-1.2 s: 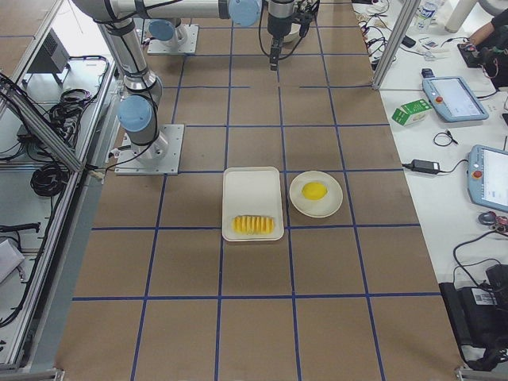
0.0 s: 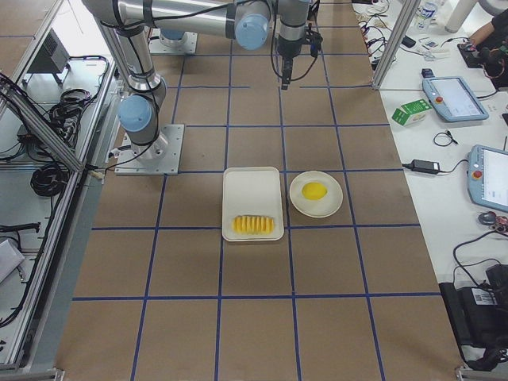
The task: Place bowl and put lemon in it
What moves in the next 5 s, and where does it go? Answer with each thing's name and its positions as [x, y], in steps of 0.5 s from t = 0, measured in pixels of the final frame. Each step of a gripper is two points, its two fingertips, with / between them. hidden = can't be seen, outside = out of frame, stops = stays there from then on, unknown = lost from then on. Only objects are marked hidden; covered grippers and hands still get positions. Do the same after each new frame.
white bowl: hidden hidden [286, 30] [286, 32] [287, 36] [288, 40] hidden hidden [284, 79] stops
yellow lemon: [314, 190] [314, 190] [314, 190] [314, 190] [314, 190] [314, 188] [307, 158] [301, 128] [297, 104] [293, 91] [289, 78]
left gripper (near arm): [284, 89]/[284, 84] [299, 127]/[299, 120] [314, 165]/[313, 156] [320, 186]/[319, 176] [319, 192]/[318, 182] [318, 196]/[317, 186] [311, 166]/[310, 156] [303, 136]/[303, 127] [299, 111]/[299, 102] [294, 98]/[294, 89] [290, 85]/[290, 76]
right gripper (far arm): outside outside [287, 30]/[287, 26] [287, 32]/[287, 28] [289, 34]/[289, 31] [290, 37]/[290, 34] [288, 49]/[288, 46] [287, 61]/[287, 58] [287, 74]/[287, 71] outside outside

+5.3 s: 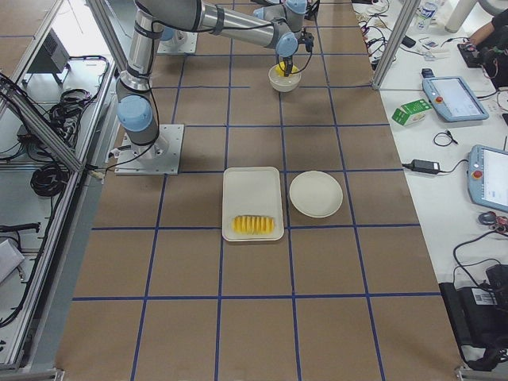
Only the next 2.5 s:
yellow lemon: [287, 69] [286, 73] [285, 77] stops

